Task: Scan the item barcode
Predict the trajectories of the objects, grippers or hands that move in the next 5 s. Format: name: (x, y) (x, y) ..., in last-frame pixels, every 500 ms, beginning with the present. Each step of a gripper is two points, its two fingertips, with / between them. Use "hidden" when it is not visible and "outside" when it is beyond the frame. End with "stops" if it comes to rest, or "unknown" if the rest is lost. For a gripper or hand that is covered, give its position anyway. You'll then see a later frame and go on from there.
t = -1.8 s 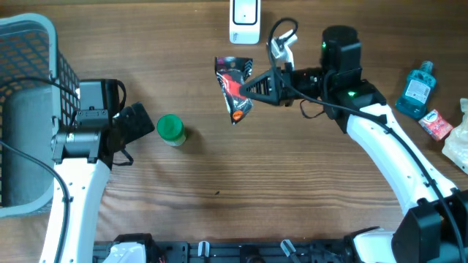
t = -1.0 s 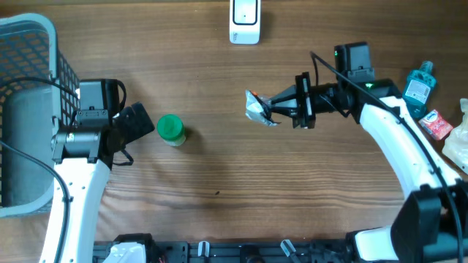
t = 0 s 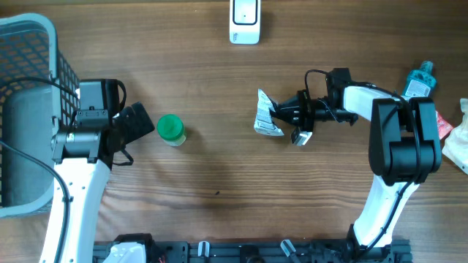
red, black and silver foil packet: (266, 117) (269, 118) (272, 132) (271, 120) (262, 49) (259, 21) (239, 10) (226, 20) (223, 16) (221, 10) (217, 13)
robot's right gripper: (271, 112)/(271, 112) (273, 101)/(273, 101) (277, 131)/(277, 132) (275, 116)/(275, 117) (266, 35)/(266, 36) (266, 19)/(266, 19) (244, 5)/(244, 5) (231, 23)/(231, 23) (228, 17)/(228, 18) (225, 15)/(225, 16) (217, 15)/(217, 16)

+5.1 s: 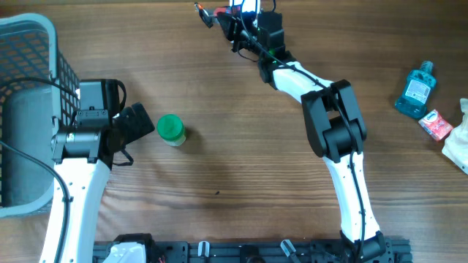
red, black and silver foil packet: (216, 14) (219, 11) (219, 5) (222, 2) (217, 70) (214, 104) (214, 105) (215, 107) (216, 109) (239, 102) (293, 84)
robot's right gripper: (219, 14)/(219, 15) (221, 12)/(221, 12) (224, 14)/(224, 15) (225, 3)/(225, 3) (362, 6)/(362, 6) (244, 75)/(274, 77) (207, 110)/(233, 95) (209, 106)/(227, 93) (217, 110)/(225, 104) (222, 114)/(230, 108) (281, 86)/(292, 83)

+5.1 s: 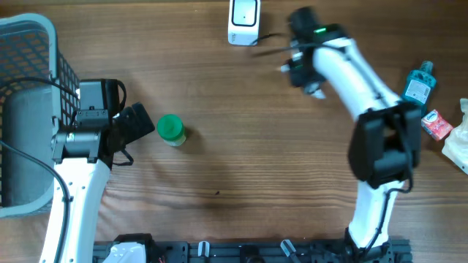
red, black and silver foil packet: (304, 80) (448, 95) (450, 107) hidden hidden hidden hidden hidden hidden hidden hidden
robot's left gripper: (105, 136)/(142, 118) (105, 136)/(142, 118) (105, 136)/(142, 118) (93, 133)/(132, 116) (135, 106)/(173, 104) (162, 113)/(196, 119) (162, 114)/(195, 120) (157, 109)/(191, 115) (158, 118)/(192, 124) (158, 127)/(181, 129) (159, 128)/(178, 130)
robot's right gripper: (306, 79)/(317, 77) (446, 91)/(456, 98) (447, 94)/outside (368, 29)/(407, 49) (371, 48)/(410, 70) (368, 55)/(406, 76) (368, 52)/(406, 73) (362, 56)/(399, 76) (357, 64)/(393, 84) stops

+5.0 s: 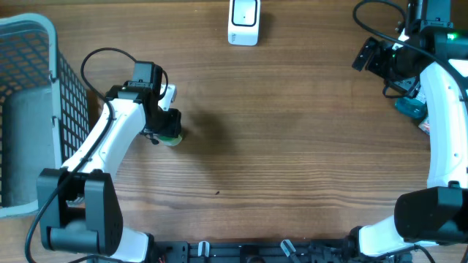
small jar with green lid: (170, 131) (194, 130) (230, 125) (241, 133) hidden hidden (242, 137) stops
robot's left gripper: (159, 128)/(178, 130) (182, 124)/(201, 125) (221, 129)/(239, 120) (233, 144)/(243, 127) (237, 157)/(248, 125) (251, 142)/(269, 109) (183, 112)/(222, 117) (139, 85)/(177, 93) (141, 90)/(178, 97) stops
robot's right gripper: (357, 64)/(393, 83) (357, 64)/(393, 83) (357, 64)/(392, 83) (352, 63)/(387, 83) (351, 63)/(386, 83) (351, 63)/(385, 83) (328, 80)/(352, 106) (239, 98)/(250, 136) (235, 111)/(239, 143) (244, 111)/(248, 144) (241, 116)/(246, 148)

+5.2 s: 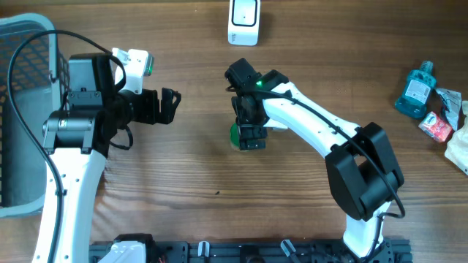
small jar with green lid: (242, 137) (239, 137) (238, 140) (254, 134) (270, 129) (279, 125) (275, 123) (272, 121) (269, 123) (259, 135) (268, 130)
robot's right gripper: (240, 116)/(245, 148) (239, 127)/(243, 148) (235, 129)/(246, 148) (253, 126)/(280, 123) (267, 128)/(299, 119) (261, 118)/(293, 132) (256, 116)/(286, 132) (256, 118)/(282, 129) (259, 121)/(281, 129) (243, 138)/(264, 148) (266, 123)/(287, 131)

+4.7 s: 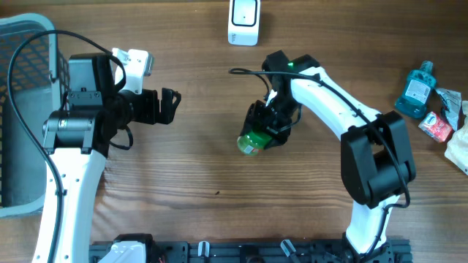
small jar with green lid: (254, 140) (277, 123) (282, 120) (281, 119) (275, 119) (266, 121) (256, 124) (246, 121) (244, 110) (250, 69) (259, 18)
robot's right gripper: (243, 135)/(263, 147) (265, 115)/(295, 126) (265, 115)/(294, 127) (267, 116)/(294, 132) (268, 114)/(288, 126) (267, 114)/(286, 126) (247, 121)/(264, 135) (231, 113)/(244, 132) (228, 105)/(241, 123) (240, 61)/(257, 69) (247, 15)/(266, 23)

